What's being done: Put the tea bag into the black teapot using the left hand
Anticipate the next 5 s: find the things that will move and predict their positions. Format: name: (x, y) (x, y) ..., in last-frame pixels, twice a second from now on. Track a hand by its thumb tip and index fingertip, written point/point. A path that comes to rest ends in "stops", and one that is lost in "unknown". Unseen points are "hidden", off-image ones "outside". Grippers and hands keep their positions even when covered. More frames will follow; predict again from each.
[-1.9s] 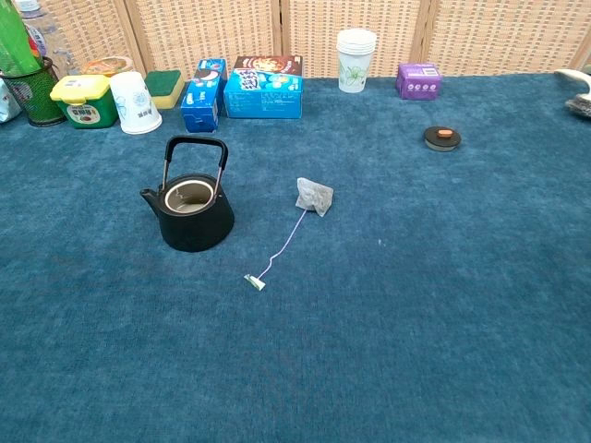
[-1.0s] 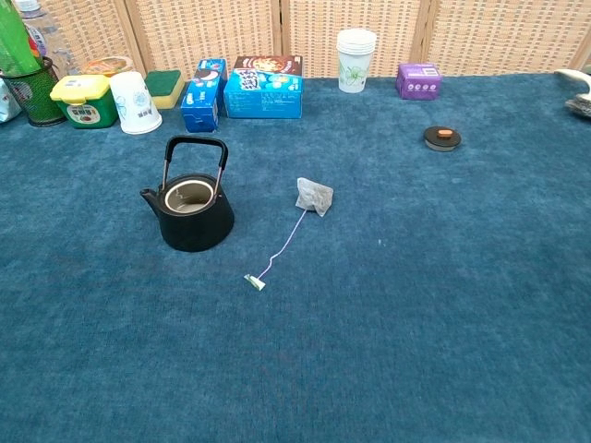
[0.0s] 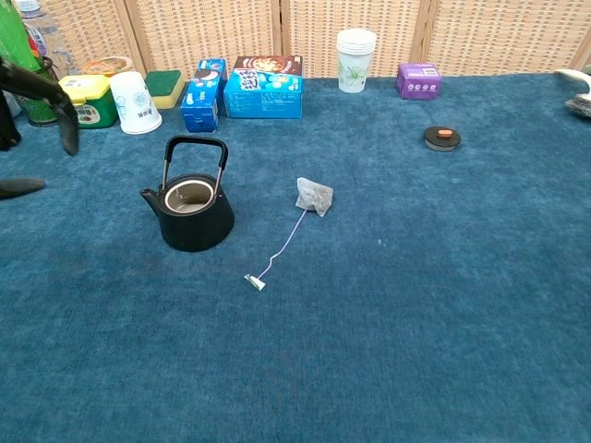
left robot hand: (43, 184)/(72, 153) (118, 228)/(133, 208) (181, 258)/(193, 249) (217, 273)/(228, 262) (238, 281)/(248, 270) (244, 285)/(253, 274) (246, 287)/(254, 277) (251, 286)/(255, 279) (254, 282)/(256, 280) (255, 276)/(258, 274) (253, 234)/(256, 232)

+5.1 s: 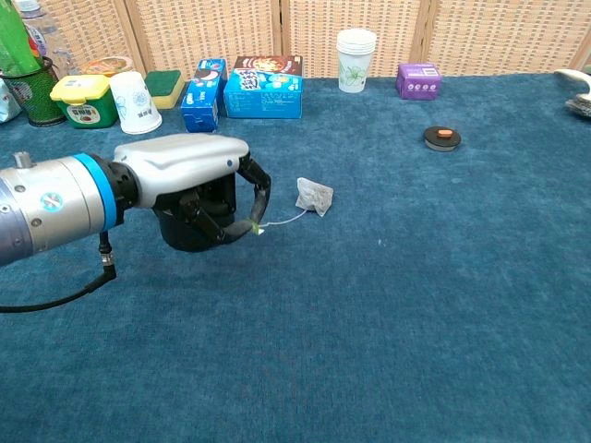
white tea bag with string: (314, 197) (298, 190) (254, 207) (230, 162) (173, 167) (191, 186) (184, 193) (193, 209) stops
left robot hand: (252, 223)/(255, 221) (262, 121)/(266, 118) (233, 74)/(237, 72) (178, 40)/(182, 37) (142, 20)/(146, 18) (119, 57)/(123, 54) (113, 100)/(116, 97) (89, 159)/(93, 157) (37, 198)/(47, 184) (12, 230)/(54, 160) (0, 226)/(7, 135)

